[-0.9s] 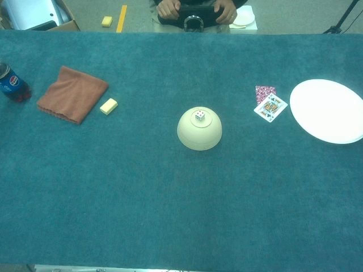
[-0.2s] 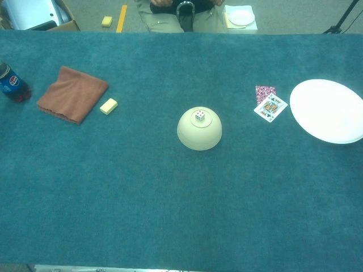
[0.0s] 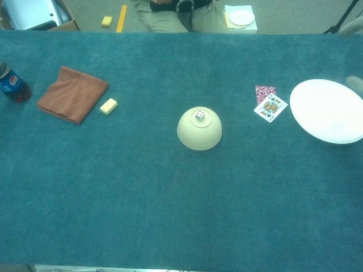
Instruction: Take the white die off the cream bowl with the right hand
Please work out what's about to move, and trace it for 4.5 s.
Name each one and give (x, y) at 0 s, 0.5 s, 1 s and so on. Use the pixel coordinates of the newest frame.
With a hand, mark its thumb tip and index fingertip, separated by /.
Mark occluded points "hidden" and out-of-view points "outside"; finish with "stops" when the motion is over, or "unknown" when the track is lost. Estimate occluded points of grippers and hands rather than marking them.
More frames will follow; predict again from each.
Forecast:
white die: (200, 116) (200, 116) (200, 116) (200, 116) (200, 116) (200, 116) (200, 113) (200, 99) (180, 115) (179, 157)
right robot hand: (347, 79)/(339, 34) (260, 86)/(250, 61) (218, 104)/(210, 85) (207, 114)/(200, 99) (204, 119)/(198, 107) (202, 120)/(197, 110) (202, 117)/(198, 109) (201, 103)/(198, 94) (191, 90)/(179, 58) (225, 72)/(212, 31)

